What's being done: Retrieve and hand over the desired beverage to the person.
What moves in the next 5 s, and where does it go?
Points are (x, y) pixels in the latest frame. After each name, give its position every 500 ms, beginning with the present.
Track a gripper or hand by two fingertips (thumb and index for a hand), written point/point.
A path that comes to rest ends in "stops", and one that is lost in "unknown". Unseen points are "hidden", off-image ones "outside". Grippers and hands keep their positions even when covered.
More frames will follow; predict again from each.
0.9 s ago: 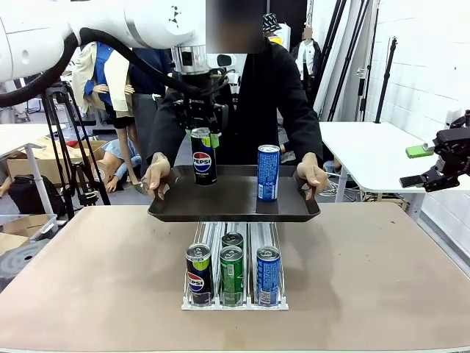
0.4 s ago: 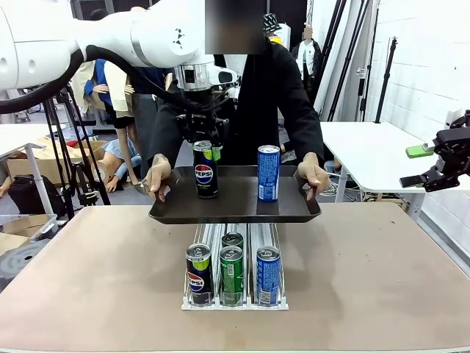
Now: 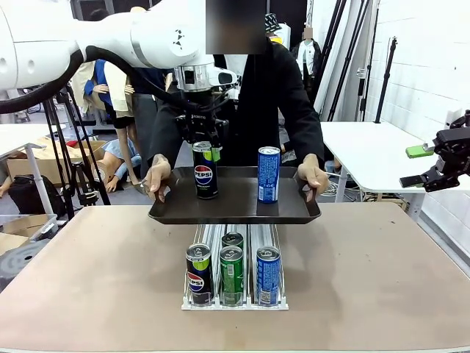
black Pepsi can: (206, 171) (205, 174) (206, 172) (206, 172) (206, 171) (206, 171) (210, 159) (214, 148) (222, 133) (254, 112) (304, 108)
blue Pocari Sweat can: (268, 175) (267, 178) (268, 177) (268, 177) (268, 176) (268, 176) (270, 164) (272, 153) (277, 138) (296, 113) (323, 107)
dark rectangular tray: (235, 196) (234, 199) (234, 198) (234, 197) (235, 196) (235, 196) (238, 184) (241, 172) (248, 156) (277, 130) (318, 122)
hand on the left: (153, 190)/(155, 201) (154, 194)/(156, 204) (153, 193)/(155, 203) (153, 192)/(155, 202) (154, 191)/(155, 201) (154, 190)/(156, 201) (159, 178)/(160, 189) (165, 165)/(164, 178) (177, 149)/(177, 163) (224, 123)/(229, 140) (298, 122)/(300, 132)
hand on the right: (315, 185)/(310, 199) (314, 188)/(309, 202) (315, 187)/(309, 201) (315, 186)/(309, 201) (315, 186)/(309, 201) (315, 185)/(309, 200) (316, 174)/(310, 189) (316, 163)/(311, 177) (317, 147)/(313, 162) (322, 119)/(320, 130) (331, 109)/(329, 116)
robot's left gripper: (214, 159)/(196, 156) (217, 149)/(192, 145) (217, 131)/(189, 126) (215, 133)/(187, 127) (215, 132)/(187, 127) (216, 132)/(187, 127) (216, 132)/(187, 127) (199, 114)/(169, 116) (138, 100)/(109, 114) (108, 130)/(90, 153) (88, 123)/(83, 150)

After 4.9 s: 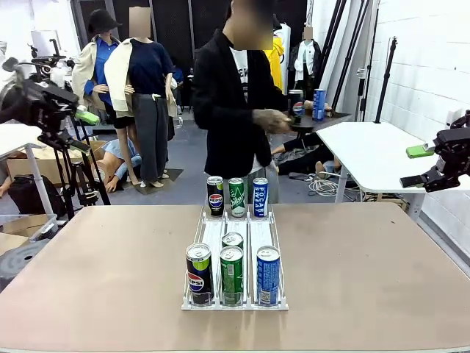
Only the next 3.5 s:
black Pepsi can: (296, 107) (334, 115) (368, 127) (379, 135) stops
blue Pocari Sweat can: (319, 105) (341, 113) (362, 122) (372, 129) stops
dark rectangular tray: (312, 121) (343, 126) (369, 136) (375, 143) stops
hand on the left: (288, 120)/(290, 131) (341, 130)/(339, 139) (384, 142)/(379, 150) (396, 149)/(391, 156) (396, 151)/(390, 159) (340, 167)/(335, 175) (286, 182)/(280, 190) (292, 182)/(286, 190)
hand on the right: (328, 107)/(327, 115) (340, 113)/(337, 120) (354, 124)/(351, 130) (359, 131)/(355, 136) (354, 132)/(351, 137) outside outside outside
robot's left gripper: (97, 124)/(89, 150) (74, 136)/(73, 165) (73, 138)/(76, 168) stops

